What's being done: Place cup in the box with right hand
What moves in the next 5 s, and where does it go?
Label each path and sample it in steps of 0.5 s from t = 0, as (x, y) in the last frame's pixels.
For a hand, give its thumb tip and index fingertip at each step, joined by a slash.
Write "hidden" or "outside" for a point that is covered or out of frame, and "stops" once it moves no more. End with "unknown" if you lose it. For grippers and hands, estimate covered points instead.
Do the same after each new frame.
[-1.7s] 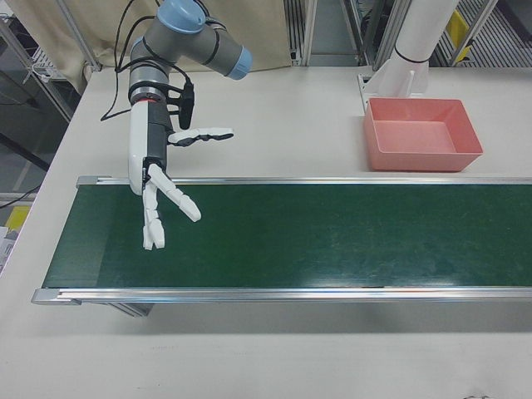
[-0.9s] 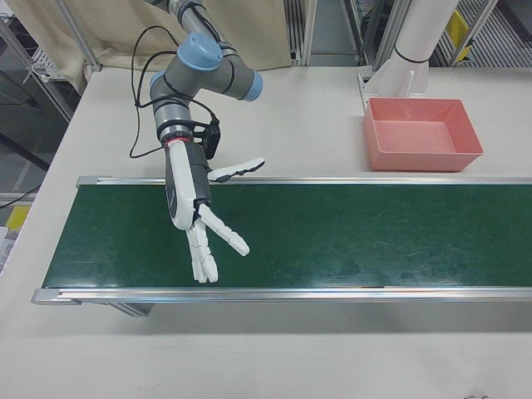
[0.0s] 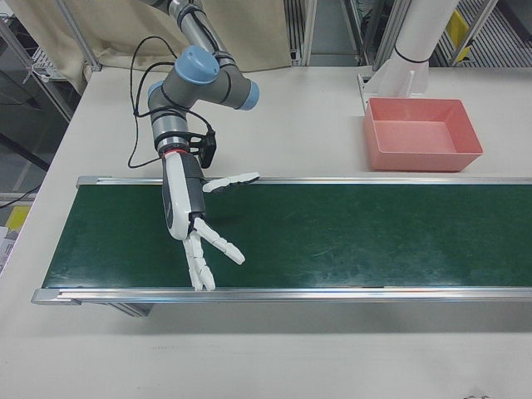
blue plastic cup: hidden hidden hidden (530, 228) (504, 221) (462, 218) (413, 217) (360, 217) (304, 217) (271, 213) (277, 186)
five-fingered robot hand: (258, 175)/(243, 262) (264, 175)/(251, 261) (270, 174)/(260, 260) (276, 173)/(269, 259) (283, 175)/(275, 256) (285, 177)/(277, 254) (284, 179)/(276, 254) (284, 183)/(277, 254) (286, 188)/(278, 254) (280, 197)/(277, 241) (292, 173)/(302, 209)

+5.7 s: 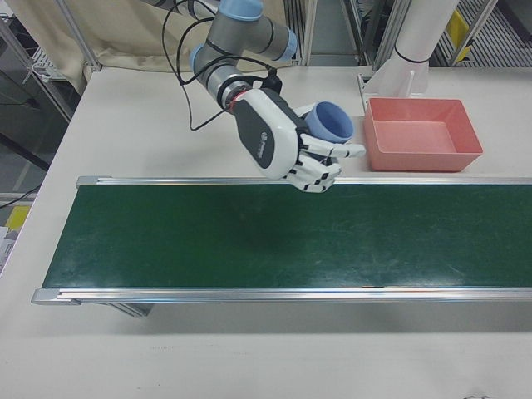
blue plastic cup: (327, 126) (380, 91) (433, 57) (435, 57) (432, 60) (418, 84) (403, 108) (390, 130) stops
five-fingered robot hand: (326, 106)/(365, 150) (377, 75)/(417, 108) (428, 44)/(470, 66) (436, 37)/(474, 64) (439, 33)/(474, 67) (433, 34)/(467, 72) (426, 35)/(460, 77) (418, 37)/(450, 84) (380, 49)/(403, 103) (342, 61)/(357, 122) (307, 72)/(313, 140)

